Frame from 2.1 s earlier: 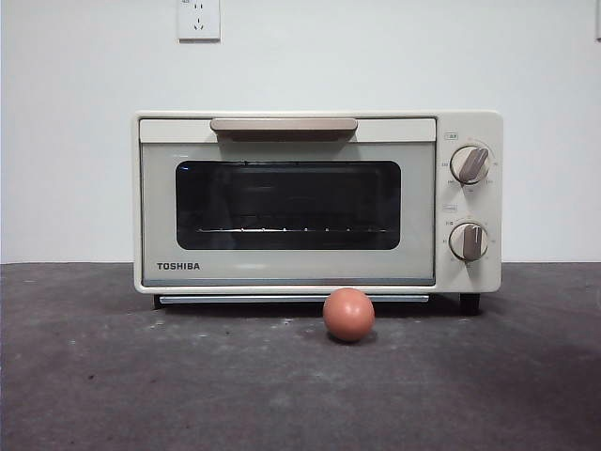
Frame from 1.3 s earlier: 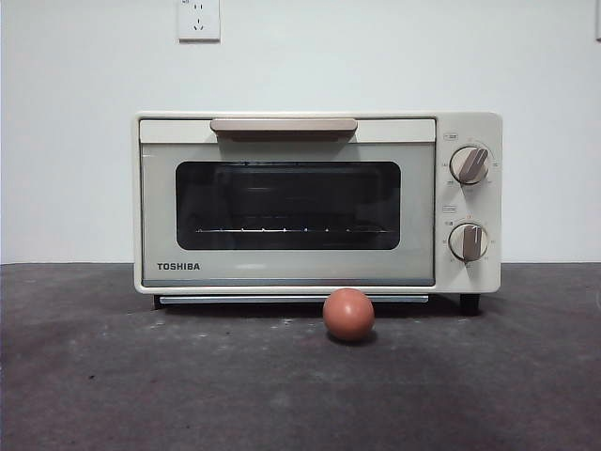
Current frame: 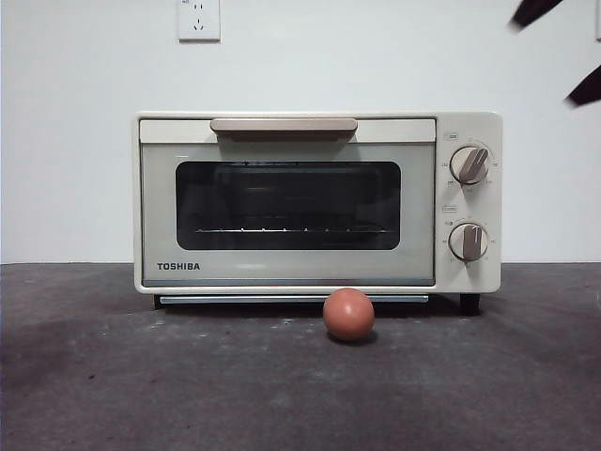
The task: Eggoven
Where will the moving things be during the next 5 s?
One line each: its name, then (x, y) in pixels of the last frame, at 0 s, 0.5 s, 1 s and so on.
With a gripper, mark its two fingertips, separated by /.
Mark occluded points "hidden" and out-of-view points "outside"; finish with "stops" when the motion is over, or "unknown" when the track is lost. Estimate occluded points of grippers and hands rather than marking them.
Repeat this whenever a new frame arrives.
brown egg: (348, 315) (348, 315) (348, 315) (350, 315) (358, 314) (362, 294) (375, 108) hidden hidden hidden hidden
left gripper: outside outside outside outside outside outside (115, 25)/(119, 18) (220, 80)/(224, 74) (255, 107)/(259, 102) (268, 120)/(271, 116) (288, 139)/(292, 134)
right gripper: (513, 25)/(568, 101) (349, 189)/(420, 213) (305, 269)/(375, 281) (313, 315)/(378, 319) (326, 327)/(378, 326) (331, 309)/(383, 303) (329, 119)/(399, 126) outside outside outside outside

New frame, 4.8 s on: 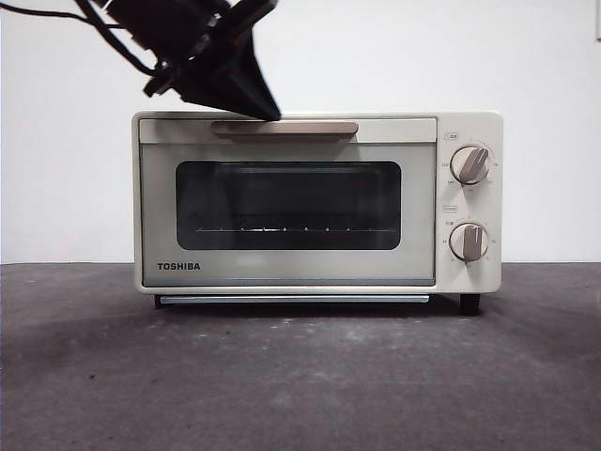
brown egg: hidden hidden (457, 1) (372, 141) (343, 200) (342, 218) stops
toaster oven door with window: (288, 202) (284, 214) (279, 294) (278, 310) stops
left gripper: (276, 121)/(280, 116) (306, 168)/(312, 162) (266, 98)/(273, 91) outside outside outside outside outside outside outside outside
right gripper: outside outside (418, 0)/(465, 23) (336, 147)/(391, 156) (309, 207)/(364, 211) (309, 223)/(362, 229) (311, 225)/(363, 232) (307, 220)/(363, 229) (305, 218)/(363, 228) (305, 198)/(361, 211) (317, 142)/(373, 160)

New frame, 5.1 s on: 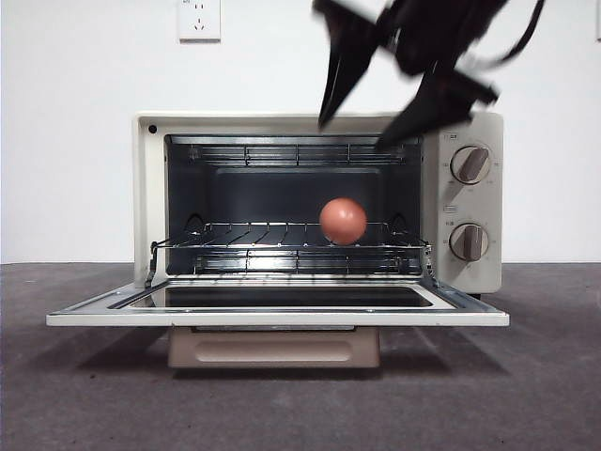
brown egg: (343, 221) (343, 221) (343, 221) (343, 221) (343, 215) (339, 204) (337, 211) stops
toaster oven door with window: (278, 310) (278, 310) (278, 310) (278, 309) (280, 285) (286, 207) (287, 201) stops
left gripper: outside outside (60, 241)/(66, 233) (97, 329)/(102, 322) (119, 321)/(125, 312) (149, 216)/(152, 209) (132, 140)/(135, 134) (70, 65)/(74, 59) outside outside outside
right gripper: (320, 129)/(377, 148) (366, 0)/(400, 13) outside outside outside outside outside outside outside outside outside

